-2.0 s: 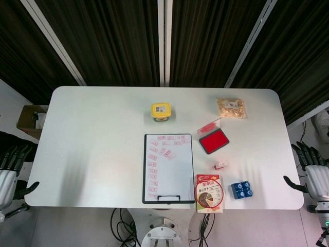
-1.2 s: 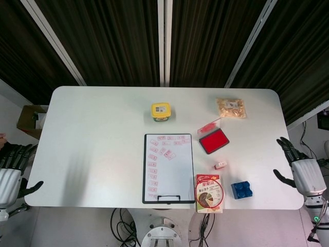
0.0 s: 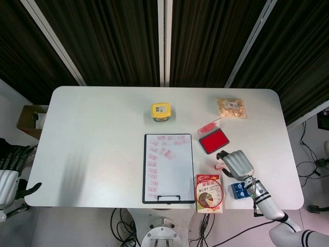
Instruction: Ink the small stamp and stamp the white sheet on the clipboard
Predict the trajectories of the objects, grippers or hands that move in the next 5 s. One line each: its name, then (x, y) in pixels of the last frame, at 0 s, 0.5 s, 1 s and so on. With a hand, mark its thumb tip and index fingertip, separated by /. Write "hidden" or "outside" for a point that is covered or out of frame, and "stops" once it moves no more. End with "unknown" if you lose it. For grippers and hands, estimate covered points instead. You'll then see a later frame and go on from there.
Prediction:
small white and red stamp: (221, 166) (221, 166) (220, 165) (221, 156) (221, 139) (217, 139) (216, 139) (217, 139) (208, 141) (186, 145) (174, 146)
left robot hand: (41, 183)/(34, 147) (39, 183)/(31, 148) (39, 184)/(31, 148) (39, 184)/(30, 148) (39, 183)/(30, 148) (39, 182)/(31, 147) (40, 182)/(31, 146) (39, 182)/(30, 147) (39, 183)/(30, 147) (34, 185)/(21, 149) (33, 185)/(19, 149)
right robot hand: (223, 169)/(217, 158) (221, 168)/(217, 161) (220, 167)/(217, 161) (222, 159)/(220, 153) (221, 143)/(217, 136) (216, 142)/(213, 136) (215, 143)/(212, 137) (216, 142)/(213, 136) (207, 144)/(204, 138) (185, 148)/(182, 143) (172, 149)/(170, 144)

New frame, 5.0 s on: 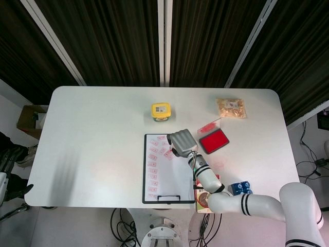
small white and red stamp: (174, 146) (175, 145) (176, 146) (176, 146) (177, 146) (177, 146) (181, 143) (198, 148) (219, 159) (221, 162) (220, 163)
left robot hand: (33, 185)/(19, 149) (33, 185)/(19, 149) (32, 185)/(19, 150) (33, 185)/(20, 150) (32, 185)/(19, 150) (32, 185)/(19, 149) (34, 185)/(21, 150) (38, 186)/(27, 150) (40, 186)/(31, 150) stops
right robot hand: (172, 149)/(170, 144) (173, 148)/(171, 142) (174, 148)/(172, 143) (175, 148)/(173, 143) (175, 148)/(173, 143) (175, 148)/(173, 143) (179, 146)/(177, 141) (197, 151)/(195, 146) (217, 162)/(215, 157) (220, 164)/(217, 159) (219, 165)/(217, 160)

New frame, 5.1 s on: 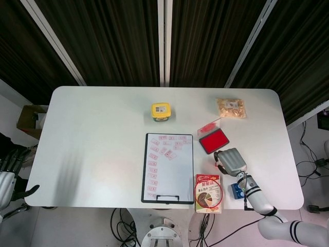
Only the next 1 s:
right robot hand: (218, 166)/(216, 161) (219, 167)/(215, 158) (236, 169)/(228, 148)

